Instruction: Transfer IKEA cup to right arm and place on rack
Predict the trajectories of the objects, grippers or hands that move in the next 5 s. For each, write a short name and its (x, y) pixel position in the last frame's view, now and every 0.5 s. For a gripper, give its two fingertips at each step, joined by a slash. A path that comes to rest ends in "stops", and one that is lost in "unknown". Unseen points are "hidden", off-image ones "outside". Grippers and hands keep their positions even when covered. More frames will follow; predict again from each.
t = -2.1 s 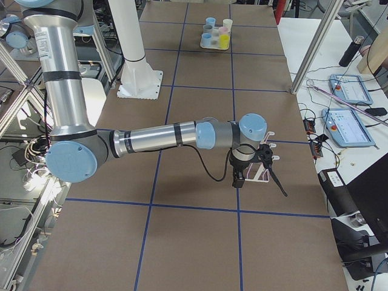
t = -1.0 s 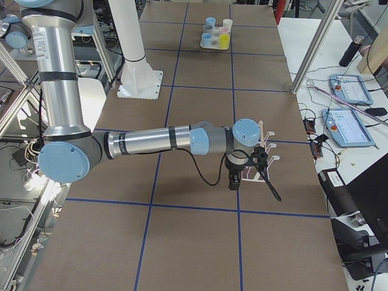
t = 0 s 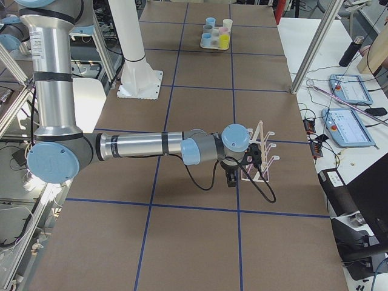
light blue cup: (210, 23) (210, 23) (210, 23) (210, 23) (211, 22) (215, 15) (219, 8) (224, 1) (224, 7) (224, 14) (225, 14)
robot's left gripper: outside (214, 3)/(211, 7) (215, 11)/(211, 15) (213, 15)/(210, 19) (212, 19)/(209, 22) (211, 22)/(211, 22) (219, 8)/(219, 8) outside outside (222, 13)/(222, 13) (224, 22)/(224, 22)
robot's right gripper: (226, 162)/(229, 182) (226, 161)/(229, 181) (226, 159)/(229, 178) (225, 159)/(229, 179) (225, 159)/(228, 179) (225, 158)/(227, 178) (226, 157)/(227, 177) (230, 146)/(232, 165) (240, 109)/(240, 126) (243, 77)/(242, 93) (239, 48)/(232, 64)

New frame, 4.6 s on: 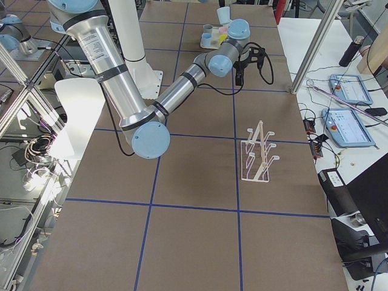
light blue cup: (224, 15) (226, 14) (227, 12) (229, 12) (230, 13) (229, 14) (229, 15) (229, 16) (230, 16) (230, 17) (234, 21)
robot's left gripper: (223, 15)/(223, 15) (224, 23)/(224, 22) (226, 20)/(226, 19) (229, 19)/(229, 19) (230, 20)/(230, 20) (228, 22)/(228, 22) (228, 23)/(228, 22) (228, 23)/(228, 23) stops
robot's right gripper: (242, 69)/(240, 85) (239, 43)/(232, 59) (242, 25)/(232, 42) (241, 19)/(231, 36) (240, 19)/(230, 35) (241, 18)/(231, 34) (242, 16)/(231, 33) (241, 16)/(231, 33) (240, 16)/(230, 33) (240, 16)/(230, 33) (239, 18)/(231, 30)

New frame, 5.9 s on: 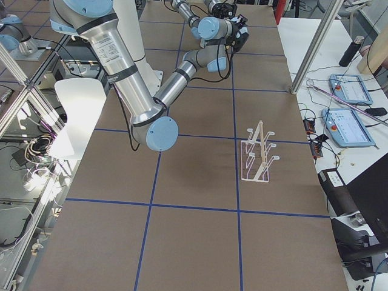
light blue cup: (241, 28) (255, 56) (264, 79) (261, 91) (259, 103) (254, 111) (249, 117) (248, 121) (247, 123) (247, 125) (248, 126)
robot's right gripper: (245, 26)/(238, 37) (261, 52)/(255, 65) (270, 79)/(266, 91) (266, 92)/(262, 103) (264, 98)/(261, 108) (262, 104)/(259, 114) (255, 112)/(251, 122) (253, 115)/(249, 125) (253, 117)/(249, 127) stops

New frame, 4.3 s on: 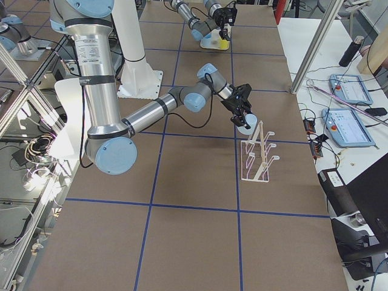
light blue cup: (247, 124) (248, 126) (248, 127) (248, 130) (249, 133) (249, 135) stops
robot's left gripper: (229, 39)/(232, 25) (229, 38)/(232, 25) (228, 38)/(232, 25) (229, 38)/(232, 25) (228, 38)/(232, 25) (229, 38)/(232, 24) (236, 35)/(237, 24) (250, 17)/(248, 16) (253, 1)/(248, 7) (250, 1)/(245, 7) (244, 5)/(241, 10)
robot's right gripper: (253, 119)/(249, 128) (253, 120)/(250, 129) (253, 122)/(250, 131) (252, 125)/(249, 134) (251, 127)/(247, 136) (251, 121)/(246, 134) (249, 108)/(244, 121) (240, 97)/(237, 111) (236, 94)/(233, 109) stops

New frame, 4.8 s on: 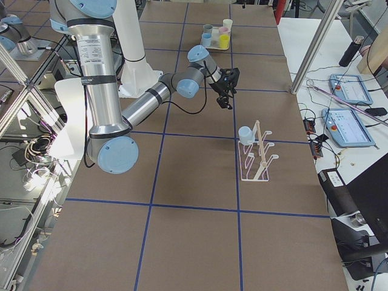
cream white cup: (227, 25) (227, 25) (227, 25) (228, 25) (228, 25) (228, 25) (230, 22) (231, 18) (231, 16) (225, 18) (220, 18)
robot's left gripper: (247, 4)/(243, 8) (241, 9)/(238, 13) (235, 12)/(232, 16) (232, 16)/(230, 20) (230, 21)/(228, 24) (229, 23)/(229, 23) (235, 12)/(235, 12) (237, 4)/(237, 4) (230, 13)/(230, 13) (224, 20)/(224, 20) (217, 23)/(217, 23)
robot's right gripper: (235, 94)/(231, 108) (234, 94)/(230, 108) (234, 94)/(230, 108) (234, 94)/(230, 109) (234, 95)/(230, 109) (230, 94)/(226, 108) (230, 94)/(226, 108) (230, 94)/(226, 109) (227, 91)/(222, 107) (226, 81)/(220, 96) (232, 58)/(224, 74)

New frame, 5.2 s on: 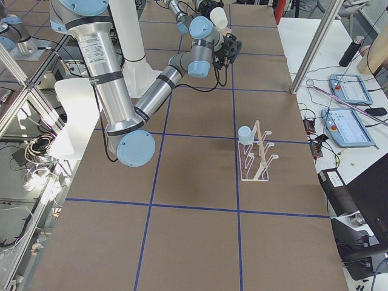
robot's right gripper: (234, 50)/(225, 67) (235, 36)/(226, 54) (231, 29)/(222, 46) (226, 23)/(218, 40) (224, 20)/(217, 37) (224, 19)/(217, 36) (225, 17)/(217, 34) (225, 18)/(218, 35) stops

